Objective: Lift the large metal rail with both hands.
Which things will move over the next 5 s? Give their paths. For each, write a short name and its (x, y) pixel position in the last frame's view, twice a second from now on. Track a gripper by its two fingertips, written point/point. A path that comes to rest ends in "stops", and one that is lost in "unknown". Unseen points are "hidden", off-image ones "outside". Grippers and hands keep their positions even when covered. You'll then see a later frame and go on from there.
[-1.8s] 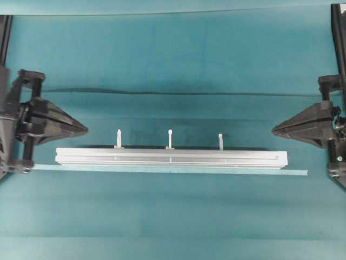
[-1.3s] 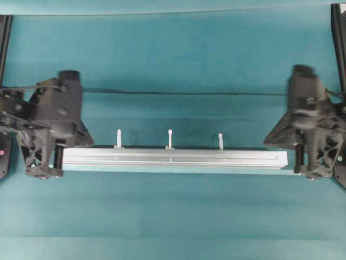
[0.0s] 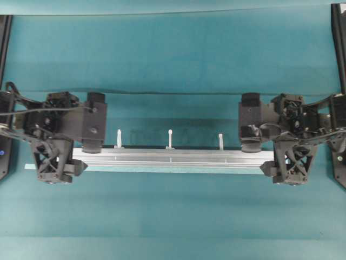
large aluminium rail: (171, 158) (171, 158) (171, 158) (171, 158) (171, 158) (171, 158) (172, 158) (170, 153) (171, 142) (172, 130) (173, 118)
left gripper: (88, 166)/(88, 139) (93, 168)/(93, 139) (97, 171)/(99, 139) (103, 173)/(104, 140) (104, 172)/(105, 141) (105, 166)/(105, 148) (104, 165)/(105, 150) (98, 161)/(99, 144) (89, 150)/(90, 131) (79, 139)/(80, 117) (69, 127)/(71, 102)
right gripper: (260, 167)/(261, 140) (254, 171)/(255, 141) (248, 175)/(249, 143) (242, 178)/(243, 145) (240, 176)/(241, 144) (240, 169)/(240, 151) (240, 168)/(240, 153) (244, 165)/(245, 148) (255, 157)/(257, 137) (269, 148)/(270, 125) (282, 138)/(283, 113)

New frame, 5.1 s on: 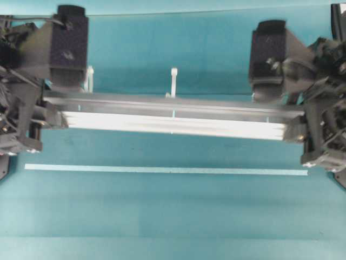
large aluminium rail: (174, 115) (172, 110) (172, 117) (173, 132) (168, 141) (169, 148) (169, 153) (170, 156) stops
left gripper: (67, 125)/(69, 99) (65, 121)/(67, 95) (71, 127)/(72, 102) (85, 140)/(87, 119) (91, 148)/(93, 130) (97, 154)/(99, 138) (103, 160)/(104, 145) (107, 163)/(108, 148) stops
right gripper: (284, 136)/(286, 110) (287, 132)/(288, 104) (280, 136)/(282, 110) (265, 147)/(266, 126) (248, 155)/(250, 136) (241, 160)/(242, 143) (238, 165)/(239, 149) (237, 166)/(238, 151) stops

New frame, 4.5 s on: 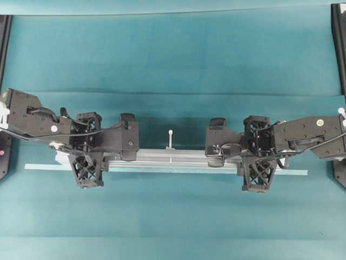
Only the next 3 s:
left gripper: (108, 165)/(109, 150) (107, 165)/(108, 150) (107, 166)/(108, 150) (107, 166)/(108, 150) (107, 165)/(108, 150) (106, 165)/(107, 150) (105, 170)/(106, 144)
right gripper: (237, 168)/(238, 152) (237, 168)/(238, 152) (237, 168)/(238, 153) (237, 168)/(238, 153) (237, 168)/(238, 152) (237, 167)/(238, 152) (234, 172)/(237, 145)

